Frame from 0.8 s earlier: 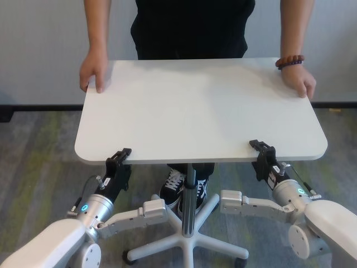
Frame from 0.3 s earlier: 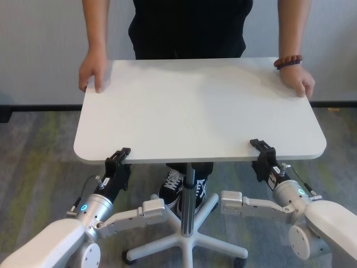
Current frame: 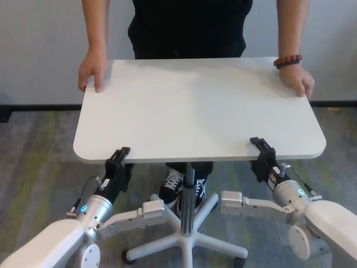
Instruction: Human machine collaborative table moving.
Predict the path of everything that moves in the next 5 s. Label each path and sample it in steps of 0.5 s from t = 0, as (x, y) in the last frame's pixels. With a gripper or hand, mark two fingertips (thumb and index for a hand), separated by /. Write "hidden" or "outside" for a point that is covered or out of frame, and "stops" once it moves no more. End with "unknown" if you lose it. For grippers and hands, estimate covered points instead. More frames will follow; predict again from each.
white rolling table: (197, 125) (197, 125) (196, 125) (196, 125) (194, 124) (195, 124) (196, 125) (196, 129) (196, 135) (195, 145) (195, 147)
left gripper: (127, 149)/(131, 163) (126, 147)/(132, 168) (121, 143)/(129, 167) (119, 150)/(127, 176) (112, 154)/(124, 182) (126, 161)/(144, 194) (139, 156)/(159, 195) (143, 136)/(165, 174) (144, 128)/(165, 162) (134, 129)/(156, 160) (120, 118)/(144, 149)
right gripper: (254, 139)/(253, 159) (254, 136)/(250, 161) (253, 136)/(249, 162) (250, 144)/(245, 171) (243, 148)/(233, 177) (232, 150)/(213, 181) (223, 137)/(196, 167) (217, 117)/(187, 146) (217, 105)/(186, 132) (216, 106)/(185, 131) (205, 99)/(174, 126)
hand on the left: (98, 91)/(85, 91) (99, 90)/(85, 91) (98, 90)/(84, 91) (98, 90)/(84, 92) (100, 87)/(86, 89) (100, 87)/(85, 90) (101, 88)/(86, 92) (100, 92)/(84, 96) (98, 97)/(82, 101) (94, 107)/(77, 111) (91, 110)/(74, 114)
hand on the right: (301, 95)/(309, 98) (300, 95)/(308, 98) (299, 95)/(308, 97) (296, 91)/(306, 92) (296, 92)/(306, 92) (296, 92)/(306, 92) (297, 92)/(308, 92) (299, 96)/(310, 96) (302, 103)/(312, 103) (305, 114)/(315, 113) (303, 114)/(313, 113)

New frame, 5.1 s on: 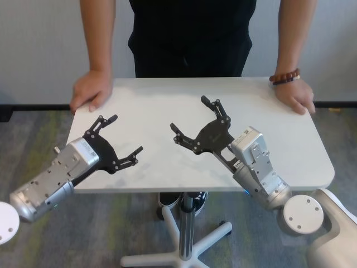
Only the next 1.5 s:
white rolling table: (195, 146) (196, 135) (195, 138) (194, 148)
hand on the left: (91, 110)/(74, 114) (96, 98)/(79, 103) (96, 99)/(80, 103) (93, 107)/(76, 111)
hand on the right: (302, 113)/(312, 113) (301, 102)/(311, 102) (303, 107)/(313, 107) (305, 118)/(315, 117)

